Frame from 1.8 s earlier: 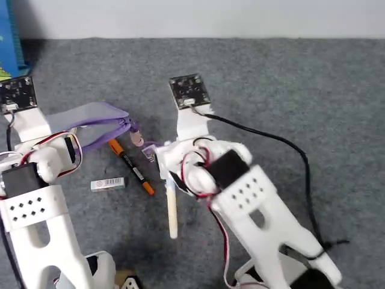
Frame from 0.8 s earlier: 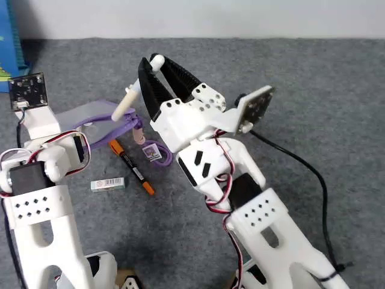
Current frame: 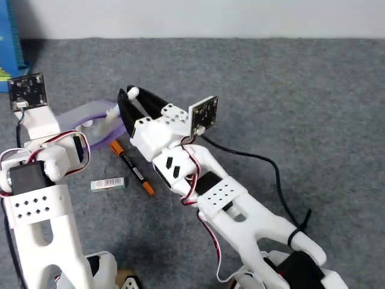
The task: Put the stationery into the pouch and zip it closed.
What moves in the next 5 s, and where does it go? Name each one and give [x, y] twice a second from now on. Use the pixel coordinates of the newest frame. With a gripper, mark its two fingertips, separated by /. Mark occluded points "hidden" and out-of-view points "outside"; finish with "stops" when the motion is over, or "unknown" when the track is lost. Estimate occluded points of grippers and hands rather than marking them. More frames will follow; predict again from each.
translucent purple zip pouch: [85, 126] [86, 126] [85, 129] [72, 131] [63, 132] stops
cream and white pen: [115, 113] [84, 127] [91, 129] [76, 126] [60, 129] [58, 134] stops
orange and black marker: [131, 167] hidden [133, 169] [134, 171] [134, 171] [135, 170] [145, 168] [180, 175] [190, 186] stops
left gripper: [57, 137]/[62, 138] [57, 137]/[62, 138] [52, 136]/[57, 137] [35, 134]/[40, 135] [24, 131]/[29, 132] stops
right gripper: [122, 90]/[129, 86] [114, 124]/[136, 109] [148, 147]/[180, 133] [165, 179]/[195, 166] [150, 185]/[174, 173] [139, 181]/[155, 172] [147, 177]/[154, 172] [174, 177]/[184, 172] [173, 179]/[191, 170] [170, 174]/[186, 166] [176, 170]/[183, 166]

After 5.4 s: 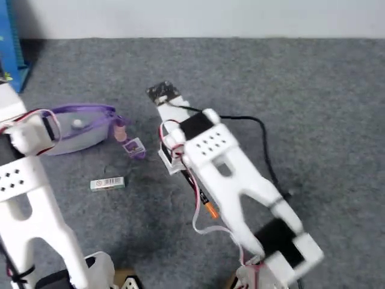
translucent purple zip pouch: [73, 129] [93, 132] [93, 132] [93, 132] [94, 133] [95, 133] [95, 134] [96, 133] [96, 133] [92, 138] [74, 139]
cream and white pen: [72, 131] [94, 135] [94, 135] [94, 135] [93, 137] [93, 138] [93, 139] [92, 139] [92, 139] [87, 144] [70, 142]
orange and black marker: [193, 182] [178, 163] [141, 105] [117, 92] [112, 96] [106, 101] [102, 105] hidden hidden [97, 144] hidden
left gripper: [35, 128]/[40, 129] [51, 131]/[55, 132] [51, 132]/[56, 133] [51, 132]/[56, 133] [51, 132]/[56, 134] [52, 133]/[56, 134] [52, 134]/[57, 135] [52, 134]/[57, 135] [52, 134]/[57, 135] [49, 134]/[53, 136] [34, 138]/[39, 139]
right gripper: [179, 166]/[186, 161] [159, 146]/[173, 137] [127, 86]/[144, 79] [105, 78]/[123, 71] [100, 84]/[117, 76] [95, 90]/[112, 81] [92, 97]/[109, 86] [93, 104]/[117, 87] [94, 112]/[126, 88] [107, 137]/[127, 122] [130, 160]/[150, 149]

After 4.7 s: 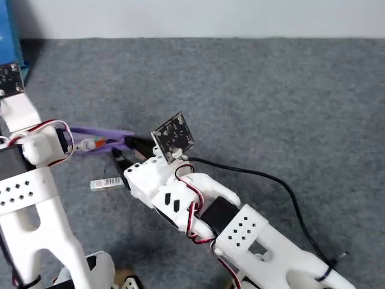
translucent purple zip pouch: [90, 140] [63, 138] [52, 142] [52, 141] [51, 141] [51, 141] [51, 141] [51, 141] [52, 141] [52, 141] [62, 138]
cream and white pen: [85, 146] [60, 140] [46, 144] [44, 144] [44, 144] [44, 144] [44, 144] [44, 145] [44, 145] [44, 146] [55, 143]
eraser with barcode sleeve: [108, 184] [108, 184] [108, 184] [105, 184] [100, 189] [96, 192] [92, 195] hidden hidden hidden hidden
left gripper: [47, 135]/[52, 136] [25, 140]/[30, 141] [14, 143]/[19, 144] [14, 143]/[19, 144] [14, 143]/[19, 144] [14, 143]/[19, 144] [14, 143]/[19, 144] [15, 143]/[20, 144] [16, 143]/[20, 144] [16, 143]/[21, 144] [26, 141]/[31, 142]
right gripper: [113, 148]/[126, 138] [141, 167]/[165, 155] [125, 184]/[144, 170] [111, 191]/[119, 176] [107, 194]/[109, 182] [105, 198]/[107, 187] [102, 202]/[105, 191] [129, 200]/[133, 190] [156, 198]/[161, 189] [183, 196]/[189, 188] [185, 192]/[192, 184]

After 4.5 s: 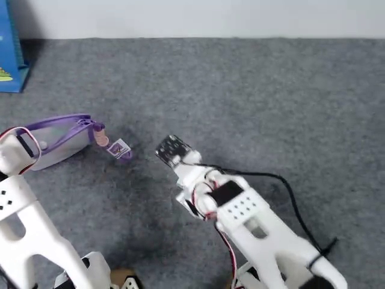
translucent purple zip pouch: [52, 141] [62, 138] [73, 134] [101, 134] [132, 138] [132, 138] [129, 138] [131, 139] [128, 142] [126, 144] [125, 145]
cream and white pen: [44, 146] [55, 143] [66, 141] [92, 142] [122, 145] [122, 145] [121, 146] [121, 146] [117, 146] [114, 146] [114, 147]
orange and black marker: hidden hidden hidden [101, 141] [132, 145] [132, 145] hidden [126, 148] [124, 150] [121, 151] [120, 152]
eraser with barcode sleeve: hidden hidden hidden hidden [191, 163] [159, 143] [137, 125] [143, 141] [139, 145] [136, 148] [135, 149]
left gripper: [16, 143]/[21, 144] [26, 141]/[31, 142] [36, 139]/[41, 140] [59, 137]/[64, 138] [84, 136]/[89, 137] [84, 137]/[89, 138] [84, 137]/[89, 138] [84, 137]/[89, 138] [82, 138]/[86, 139] [79, 138]/[84, 139] [78, 139]/[83, 140]
right gripper: [183, 196]/[189, 188] [185, 192]/[192, 184] [187, 188]/[194, 180] [189, 179]/[199, 171] [178, 160]/[191, 151] [144, 140]/[159, 127] [123, 120]/[136, 108] [131, 131]/[155, 108] [157, 146]/[185, 127] [176, 160]/[206, 143] [168, 164]/[196, 146]

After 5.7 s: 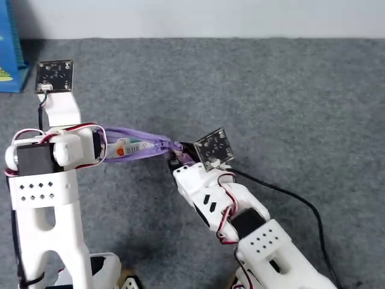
translucent purple zip pouch: [126, 144] [131, 141] [194, 152] [219, 153] [232, 150] [235, 149] [235, 148] [234, 148] [233, 146] [230, 146] [223, 153]
cream and white pen: [114, 146] [122, 139] [193, 172] [212, 171] [248, 143] [251, 140] [250, 141] [250, 140] [248, 137] [245, 136] [237, 146]
orange and black marker: [120, 152] [122, 144] hidden [201, 158] [211, 150] [212, 153] [212, 152] [215, 153] [215, 154] [213, 154] [207, 161]
green and white glue stick: [132, 141] hidden hidden hidden hidden hidden hidden hidden hidden hidden [196, 160]
left gripper: [78, 139]/[83, 140] [88, 125]/[93, 126] [194, 116]/[208, 127] [192, 107]/[220, 127] [179, 129]/[202, 151] [190, 162]/[209, 192] [203, 167]/[215, 188] [215, 169]/[222, 179] [217, 167]/[222, 172] [212, 165]/[217, 171] [200, 172]/[205, 178]
right gripper: [171, 156]/[180, 144] [187, 176]/[199, 166] [197, 217]/[208, 204] [202, 210]/[216, 198] [220, 186]/[238, 177] [224, 179]/[242, 170] [221, 182]/[238, 171] [227, 179]/[244, 168] [249, 162]/[267, 154] [275, 141]/[293, 134] [288, 133]/[308, 122]

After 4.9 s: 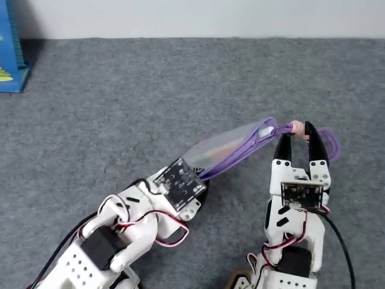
translucent purple zip pouch: [226, 151] [212, 164] [239, 171] [263, 166] [229, 173] [210, 179] [215, 180] [218, 175] [214, 165] [202, 161] [197, 167]
cream and white pen: [239, 144] [229, 157] [251, 154] [260, 141] [231, 163] [215, 179] [217, 179] [220, 173] [224, 166] [214, 162] [208, 164]
orange and black marker: [209, 158] [197, 170] [227, 170] hidden hidden hidden hidden hidden [211, 180] [179, 169] [173, 169]
eraser with barcode sleeve: hidden hidden [205, 184] hidden hidden hidden hidden hidden [188, 183] [159, 163] [153, 159]
green and white glue stick: [199, 158] [185, 170] [213, 167] hidden hidden hidden hidden hidden [190, 170] [169, 152] [166, 151]
pale yellow pen: hidden hidden [236, 152] hidden hidden hidden hidden hidden [204, 162] [190, 149] [191, 149]
left gripper: [203, 170]/[208, 176] [186, 181]/[192, 188] [158, 172]/[161, 175] [143, 164]/[169, 176] [145, 165]/[177, 182] [148, 165]/[185, 187] [148, 162]/[184, 182] [133, 156]/[170, 169] [119, 154]/[157, 161] stops
right gripper: [287, 132]/[307, 122] [290, 134]/[311, 123] [307, 137]/[328, 130] [284, 116]/[300, 113] [262, 124]/[277, 120] [251, 132]/[273, 126] [248, 144]/[280, 134] [254, 149]/[277, 138] [274, 154]/[288, 147] [264, 176]/[291, 171] [256, 181]/[297, 175]

